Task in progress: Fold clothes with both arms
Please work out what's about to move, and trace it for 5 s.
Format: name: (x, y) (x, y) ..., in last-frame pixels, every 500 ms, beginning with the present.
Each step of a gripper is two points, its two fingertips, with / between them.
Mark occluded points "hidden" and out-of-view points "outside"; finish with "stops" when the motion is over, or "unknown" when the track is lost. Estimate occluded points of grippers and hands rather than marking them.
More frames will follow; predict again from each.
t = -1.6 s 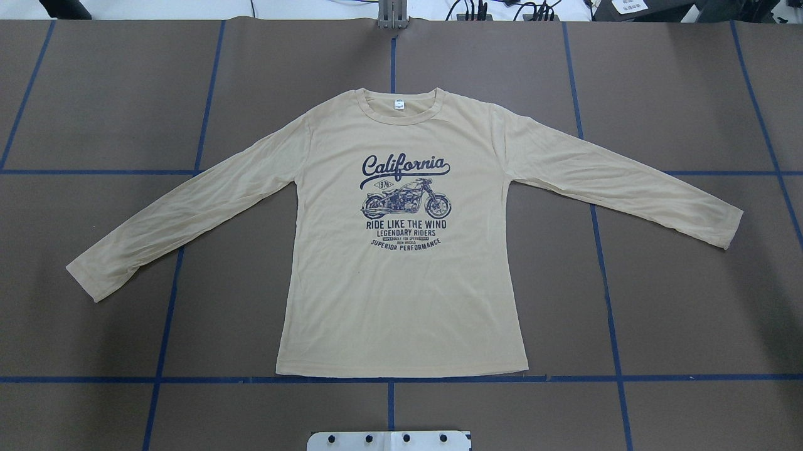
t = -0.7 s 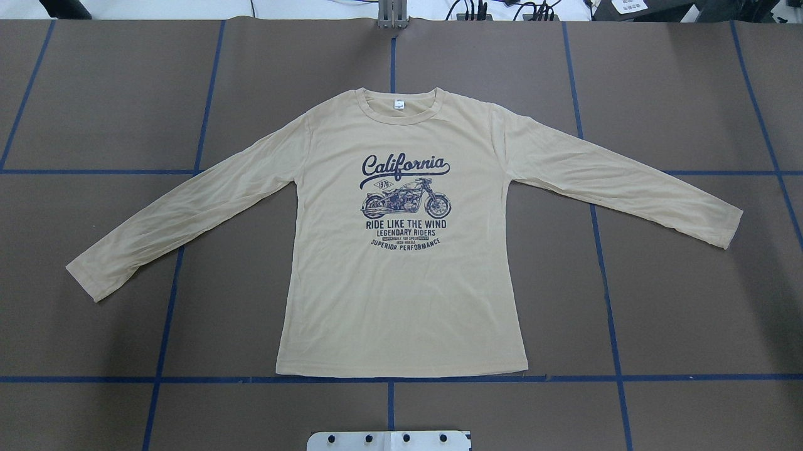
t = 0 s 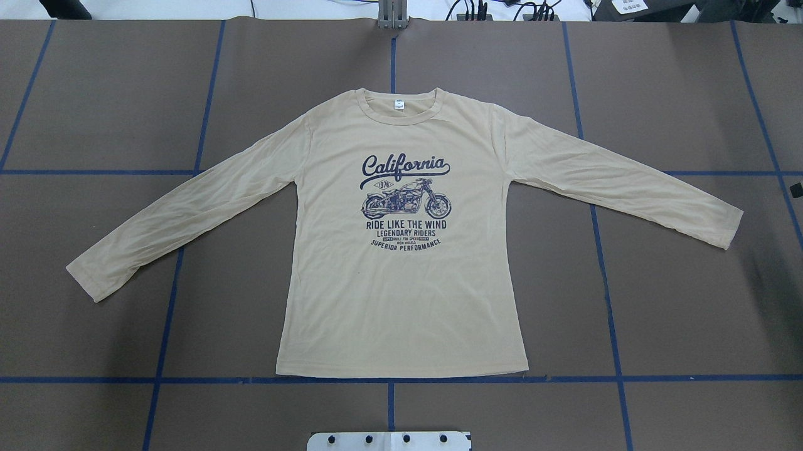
robot's right gripper: (796, 194)/outside (737, 198)/(776, 203) (723, 200)/(760, 205) (725, 204)/(758, 208) (727, 207)/(757, 211) (728, 208)/(756, 212) (730, 210)/(754, 213) (738, 213)/(742, 213) (731, 207)/(731, 207) (714, 175)/(714, 175) (608, 121)/(608, 121)

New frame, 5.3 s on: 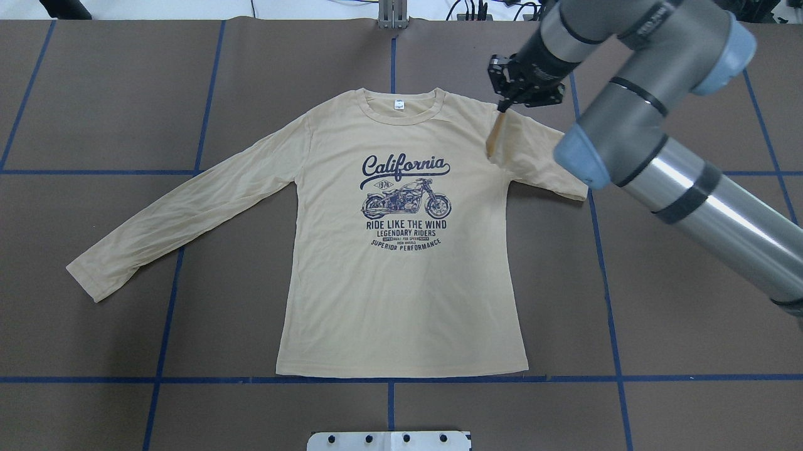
robot's left gripper: outside outside outside outside outside outside (9, 225)/(46, 228) (45, 248)/(77, 252) (61, 257)/(85, 259) (65, 260)/(86, 262) (65, 262)/(86, 264)
robot's right gripper: (499, 107)/(499, 107) (375, 89)/(375, 89) (306, 87)/(306, 87) (299, 95)/(299, 95) (263, 78)/(281, 84) (251, 54)/(301, 75) (359, 63)/(406, 88) (478, 57)/(523, 80) (489, 60)/(534, 83) stops

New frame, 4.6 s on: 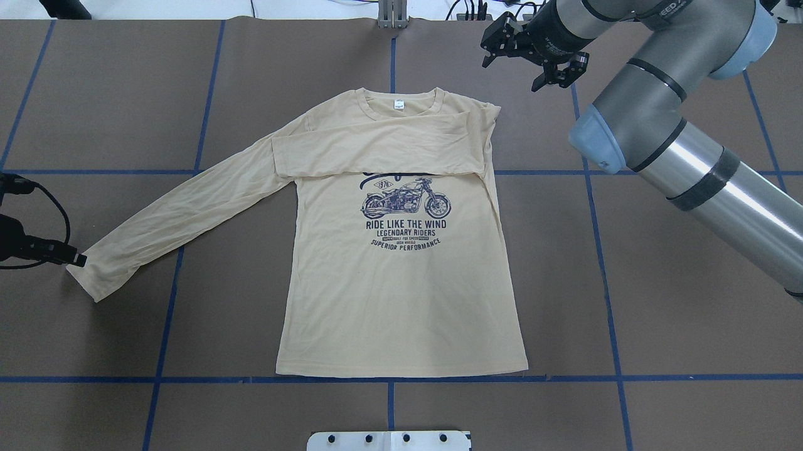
beige long-sleeve shirt: (373, 232) (373, 232) (373, 232) (373, 232) (373, 232) (378, 232) (390, 232) (397, 233) stops
robot's left gripper: (65, 261)/(86, 263) (65, 263)/(85, 265) (64, 267)/(84, 269) (70, 269)/(81, 270) (80, 270)/(81, 270) (138, 234)/(138, 234) (265, 151)/(266, 150) (393, 112)/(394, 112) (453, 95)/(453, 95) (469, 115)/(470, 114) (482, 135)/(482, 135)
robot's right gripper: (487, 65)/(531, 86) (485, 65)/(530, 87) (484, 64)/(529, 86) (483, 63)/(528, 86) (484, 63)/(529, 85) (519, 52)/(562, 75) (594, 52)/(638, 70) (633, 61)/(677, 77) stops

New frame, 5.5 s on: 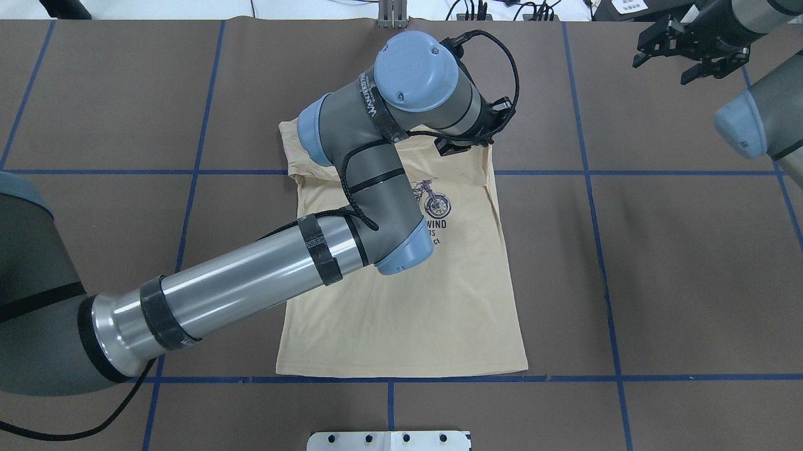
robot's left gripper: (487, 141)/(489, 140) (492, 144)/(509, 133) (459, 152)/(483, 136) (375, 166)/(400, 158) (282, 185)/(307, 182) (259, 191)/(287, 188) (254, 193)/(284, 189) stops
robot's right gripper: (636, 64)/(680, 79) (634, 65)/(678, 81) (592, 109)/(636, 132) (559, 206)/(602, 232) (533, 291)/(573, 322) (517, 327)/(551, 362) (501, 339)/(531, 369) (507, 341)/(535, 368) (508, 344)/(535, 369) (509, 347)/(534, 371) (512, 354)/(530, 370)

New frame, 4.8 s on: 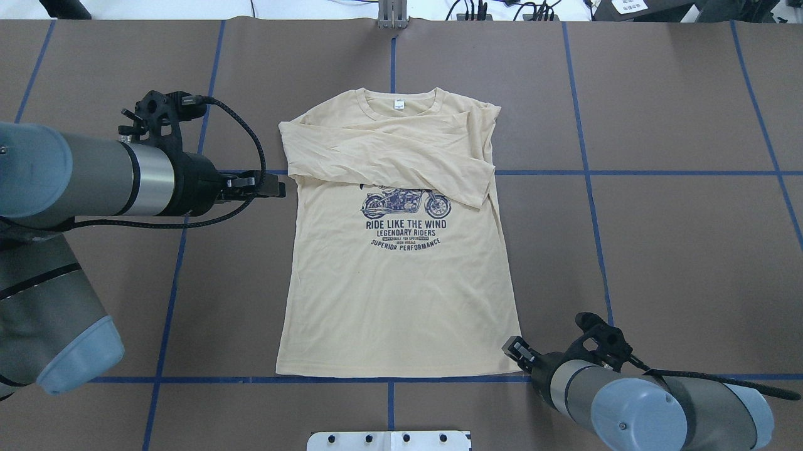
robot's left gripper: (253, 193)/(284, 190) (252, 190)/(282, 187) (251, 197)/(281, 191) (247, 287)/(276, 276) (260, 352)/(288, 341) (264, 366)/(288, 357) (264, 368)/(288, 360) (268, 370)/(289, 363) (270, 371)/(288, 364) (271, 374)/(289, 368) (276, 375)/(286, 371)
robot's right gripper: (510, 350)/(533, 371) (522, 361)/(523, 362) (521, 361)/(521, 362) (521, 368)/(522, 369) stops

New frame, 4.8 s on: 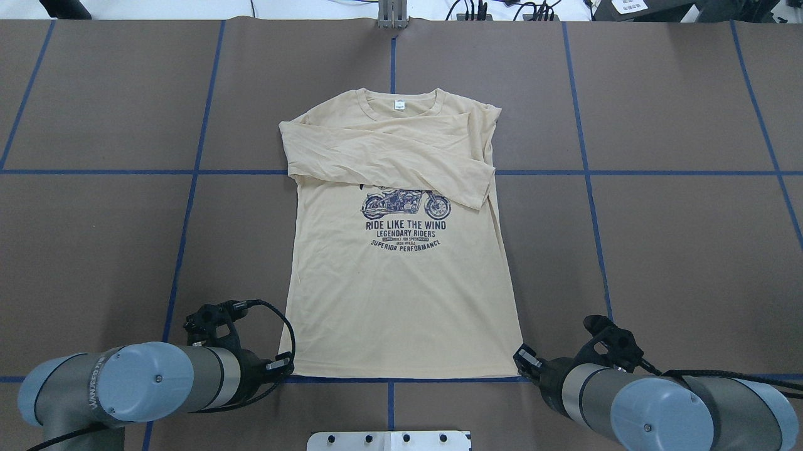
beige long-sleeve shirt: (401, 234) (402, 239) (402, 244) (402, 256) (401, 272) (399, 236) (401, 211) (403, 197) stops
robot's left gripper: (273, 375)/(288, 369) (281, 373)/(281, 373) (282, 372)/(282, 372) (274, 391)/(274, 391) (271, 415)/(271, 415) (268, 316)/(268, 316) (264, 208)/(265, 208) (268, 155)/(268, 155) (275, 138)/(275, 138) (278, 132)/(278, 132) (276, 132)/(282, 129)
robot's right gripper: (523, 369)/(524, 369) (524, 369)/(524, 369) (527, 369)/(527, 370) (532, 390)/(533, 391) (535, 403)/(535, 404) (533, 309)/(534, 310) (544, 212)/(545, 213) (548, 162)/(549, 163) (523, 141)/(524, 142) (516, 138)/(517, 138) (508, 135)/(518, 141)

